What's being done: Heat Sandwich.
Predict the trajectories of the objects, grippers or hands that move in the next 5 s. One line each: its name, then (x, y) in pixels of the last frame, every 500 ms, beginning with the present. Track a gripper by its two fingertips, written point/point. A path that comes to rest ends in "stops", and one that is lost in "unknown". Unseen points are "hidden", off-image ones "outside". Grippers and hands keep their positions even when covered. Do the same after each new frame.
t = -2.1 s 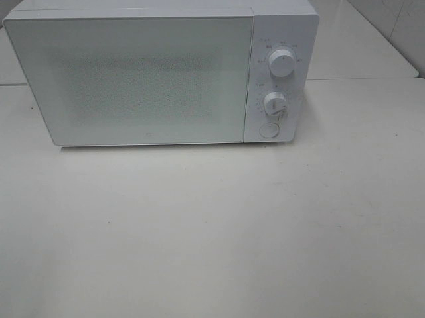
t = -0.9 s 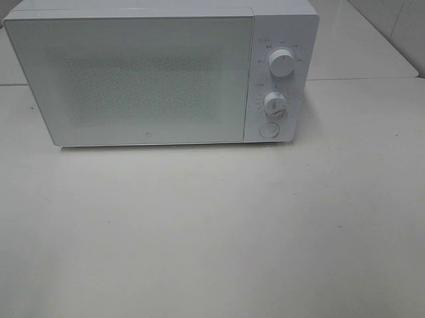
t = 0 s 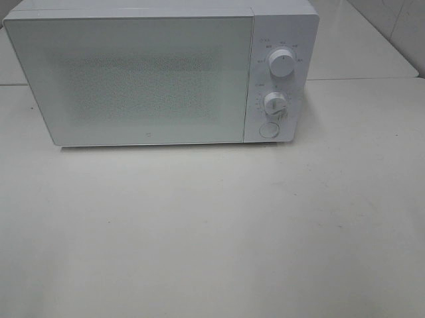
black robot gripper: outside outside (407, 46)/(413, 39) (373, 77)/(380, 71) (320, 112)/(327, 109) (292, 129)/(299, 126) (290, 127)/(297, 123) (299, 123)/(302, 117) (310, 131)/(308, 124) (305, 144)/(303, 138) (289, 144)/(288, 137)

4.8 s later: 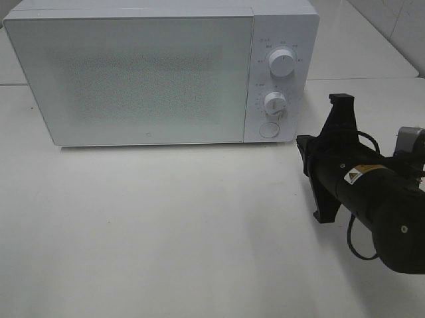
white microwave door: (139, 81) (139, 81) (139, 81) (139, 82) (137, 89) (134, 96) (117, 115) (84, 143) (66, 154) stops
black robot gripper: (299, 144)/(297, 137) (278, 142)/(277, 136) (273, 135)/(272, 129) (269, 133)/(269, 127) (268, 133)/(268, 127) (268, 132)/(268, 126) (268, 132)/(268, 126) (268, 131)/(268, 125) (264, 131)/(264, 125) (254, 136)/(252, 129) (260, 142)/(259, 136)

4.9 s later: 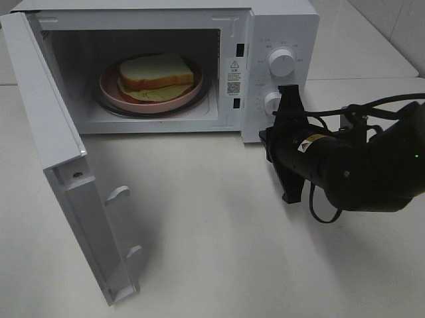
black robot gripper: (262, 138)/(260, 132) (257, 158)/(254, 153) (259, 185)/(255, 181) (269, 213)/(261, 208) (289, 220)/(279, 214) (289, 221)/(281, 218) (294, 209)/(286, 206) (274, 179)/(267, 176) (236, 146)/(229, 143) (197, 129)/(190, 125) (174, 135)/(167, 124)

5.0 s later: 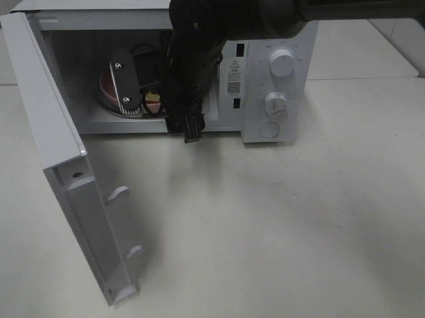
pink plate: (151, 84) (151, 84) (151, 84) (155, 81) (155, 81) (155, 83) (157, 82) (157, 85) (169, 97) (182, 109) (194, 121)
sandwich: (155, 77) (155, 77) (155, 77) (159, 75) (159, 76) (159, 77) (161, 77) (161, 79) (173, 90) (185, 100) (197, 111)
black robot gripper: (174, 135)/(167, 124) (157, 129)/(151, 113) (157, 126)/(153, 107) (157, 117)/(155, 109) (157, 118)/(155, 110) (163, 120)/(160, 112) (169, 120)/(165, 112) (177, 124)/(173, 116) (199, 137)/(195, 129) (221, 151)/(216, 141) (243, 164)/(238, 154)

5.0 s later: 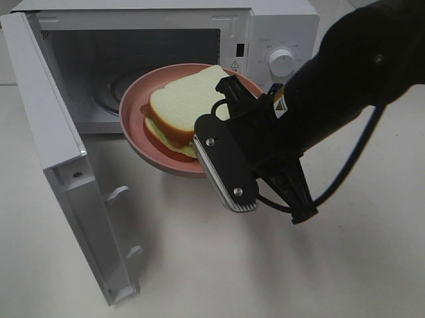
pink plate: (194, 121) (233, 147) (278, 164) (331, 166) (382, 166) (418, 181) hidden hidden hidden (424, 209) (424, 205)
sandwich: (197, 111) (236, 137) (281, 152) (335, 154) (388, 156) (420, 172) hidden hidden hidden hidden (424, 197)
black robot gripper: (243, 164)/(238, 154) (298, 192)/(293, 179) (353, 209)/(347, 196) (406, 211)/(401, 198) (423, 213)/(422, 200) (424, 228)/(424, 215) (424, 228)/(424, 216) (424, 222)/(424, 212) (424, 217)/(424, 208) (410, 215)/(420, 207) (396, 219)/(408, 211)

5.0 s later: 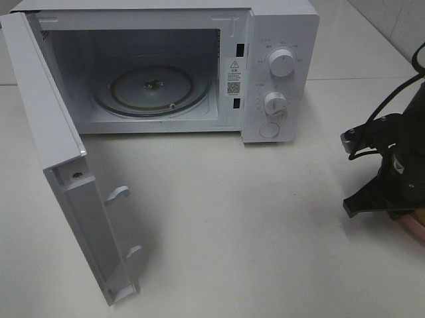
black robot gripper: (396, 219)/(408, 211) (392, 222)/(404, 213) (381, 223)/(412, 215) (366, 225)/(419, 212) (364, 221)/(424, 207) (375, 207)/(424, 194) (387, 192)/(424, 179) (396, 182)/(424, 169) outside outside outside

